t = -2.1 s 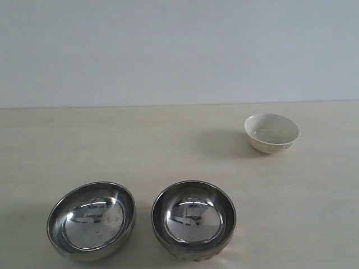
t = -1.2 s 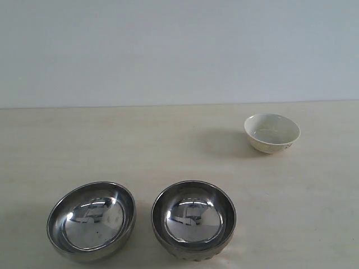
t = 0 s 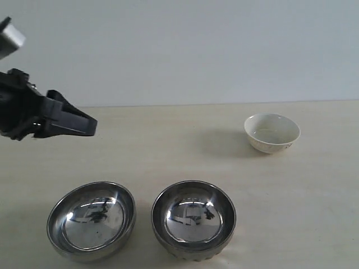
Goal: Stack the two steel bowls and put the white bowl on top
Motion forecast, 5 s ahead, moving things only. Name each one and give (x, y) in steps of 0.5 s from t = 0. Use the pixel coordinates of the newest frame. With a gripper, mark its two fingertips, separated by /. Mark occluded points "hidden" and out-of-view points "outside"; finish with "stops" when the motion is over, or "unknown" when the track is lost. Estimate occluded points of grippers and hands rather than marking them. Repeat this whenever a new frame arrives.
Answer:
steel bowl with dimpled base: (194, 220) (194, 220) (192, 220) (192, 221) (190, 215) (135, 142) (115, 144) (114, 152) stops
robot's left gripper: (75, 125)/(94, 126) (150, 143)/(168, 157) (158, 173)/(173, 191) (171, 180)/(187, 200) (179, 193)/(181, 195) (120, 133)/(122, 133) (95, 138)/(97, 138) (97, 149)/(98, 149) (89, 146)/(109, 144) (47, 135)/(70, 132) (44, 196)/(67, 192)

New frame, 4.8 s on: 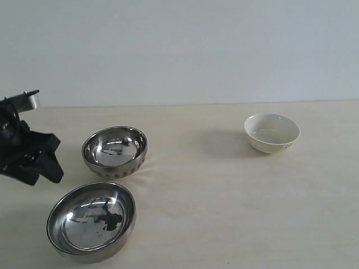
smooth steel bowl: (91, 222) (93, 223) (95, 224) (140, 195) (180, 203) (185, 209) (191, 211) (191, 215) stops
robot's left gripper: (38, 181)/(62, 178) (44, 214)/(68, 209) (69, 228)/(76, 227) (121, 194)/(125, 194) (168, 200)/(172, 200) (162, 208)/(166, 209) (170, 209)/(174, 210) (161, 212)/(180, 214) (143, 157)/(162, 160) (73, 132)/(92, 132) (82, 155)/(99, 155)

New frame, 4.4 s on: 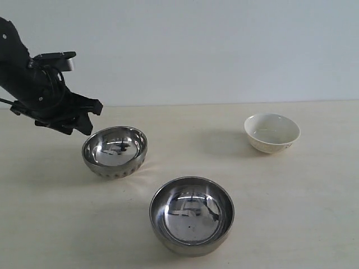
steel bowl with dimpled base: (115, 152) (113, 152) (111, 151) (109, 151) (146, 158) (175, 178) (190, 200) (192, 206) stops
robot's left gripper: (75, 132)/(94, 133) (81, 151)/(98, 151) (91, 157)/(93, 157) (86, 146)/(88, 146) (112, 142)/(114, 142) (161, 164)/(163, 165) (164, 186)/(166, 187) (157, 187)/(174, 191) (158, 143)/(176, 148) (174, 109)/(190, 113) (147, 102)/(164, 103)

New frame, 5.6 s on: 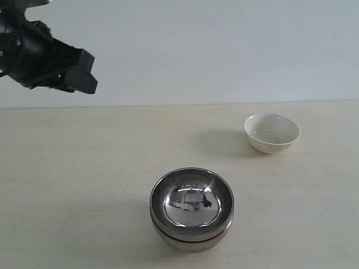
white ceramic bowl: (272, 133) (272, 133) (272, 133) (272, 133) (272, 133) (272, 133) (272, 133) (272, 133) (269, 132) (263, 129) (247, 125)
robot's left gripper: (76, 87)/(95, 88) (57, 119)/(78, 119) (55, 158)/(75, 158) (47, 203)/(68, 204) outside/(23, 224) (18, 193)/(42, 192) (39, 174)/(61, 174) (47, 167)/(68, 168) (47, 167)/(68, 168) (47, 169)/(68, 170) (46, 170)/(67, 171)
robot's right gripper: outside outside outside outside (323, 76)/(323, 76) (267, 86)/(294, 89) (288, 101)/(312, 106) (281, 120)/(303, 124) (289, 134)/(290, 134) (287, 124)/(288, 124) (269, 124)/(269, 124)

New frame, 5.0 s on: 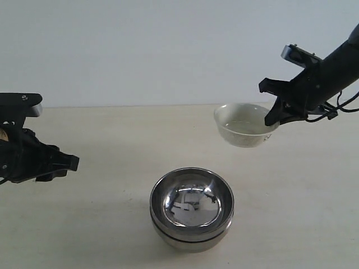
white ceramic bowl: (247, 125) (219, 140) (198, 182) (201, 182) (198, 195) (195, 205) (192, 206) (192, 207) (194, 207) stops
robot's left gripper: (46, 170)/(67, 171) (50, 179)/(71, 179) (76, 190)/(97, 191) (76, 195)/(97, 195) stops
robot's right gripper: (269, 124)/(269, 124) (247, 132)/(247, 132) (225, 171)/(225, 171) (229, 173)/(229, 173) (225, 186)/(225, 186) (218, 187)/(231, 188) (224, 190)/(225, 190) (226, 194)/(226, 194) (221, 197)/(232, 197) (217, 199)/(235, 199) (215, 200)/(234, 200)

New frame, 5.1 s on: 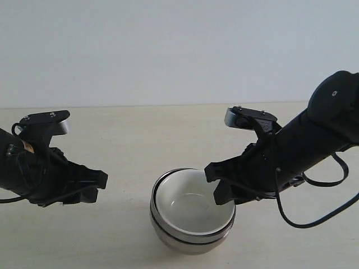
steel bowl with dimpled base: (193, 208) (187, 210) stops
smooth steel bowl: (192, 215) (187, 217) stops
white ceramic bowl: (195, 205) (188, 207) (188, 207) (188, 207) (188, 207) (187, 207) stops
robot's left gripper: (77, 198)/(98, 198) (77, 198)/(98, 198) (77, 198)/(98, 198) (77, 199)/(98, 198) (78, 199)/(99, 198) (78, 199)/(99, 198) (78, 198)/(99, 198) (54, 150)/(76, 148) outside outside outside
robot's right gripper: (215, 200)/(234, 200) (214, 194)/(233, 195) (224, 193)/(224, 193) (224, 193)/(224, 193) (224, 192)/(224, 192) (223, 198)/(223, 198) (221, 193)/(221, 193) (246, 129)/(246, 129) (326, 127)/(326, 127) (338, 120)/(338, 120) (338, 120)/(338, 120)

